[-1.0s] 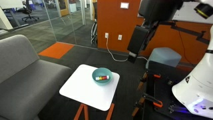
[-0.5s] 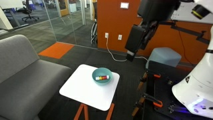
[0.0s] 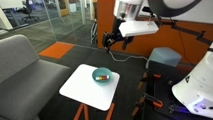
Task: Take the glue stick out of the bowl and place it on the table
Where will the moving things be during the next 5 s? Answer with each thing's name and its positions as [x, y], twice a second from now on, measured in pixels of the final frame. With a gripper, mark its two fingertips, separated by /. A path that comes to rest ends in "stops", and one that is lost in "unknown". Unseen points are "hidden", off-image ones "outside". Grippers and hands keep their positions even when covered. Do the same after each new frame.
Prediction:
glue stick: [102, 78] [102, 78] [102, 78] [102, 78] [102, 78] [102, 78] [102, 78] [102, 78] [102, 79] [99, 78] [92, 77]
gripper: [122, 49]/[107, 52] [116, 60]/[103, 60] [113, 73]/[102, 71] [109, 77]/[99, 73] [108, 77]/[99, 72] [109, 72]/[104, 66] [109, 76]/[105, 69] [108, 79]/[105, 73] [107, 81]/[105, 76] [105, 77]/[104, 75] [104, 69]/[103, 66]

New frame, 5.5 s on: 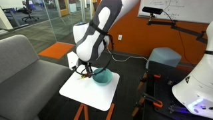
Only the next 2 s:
glue stick: [85, 76] [78, 82] [74, 85] [73, 86] [73, 88]
gripper: [90, 76]/[89, 73] [82, 83]/[80, 81] [78, 85]/[77, 83] [78, 87]/[76, 80] [77, 86]/[75, 79]

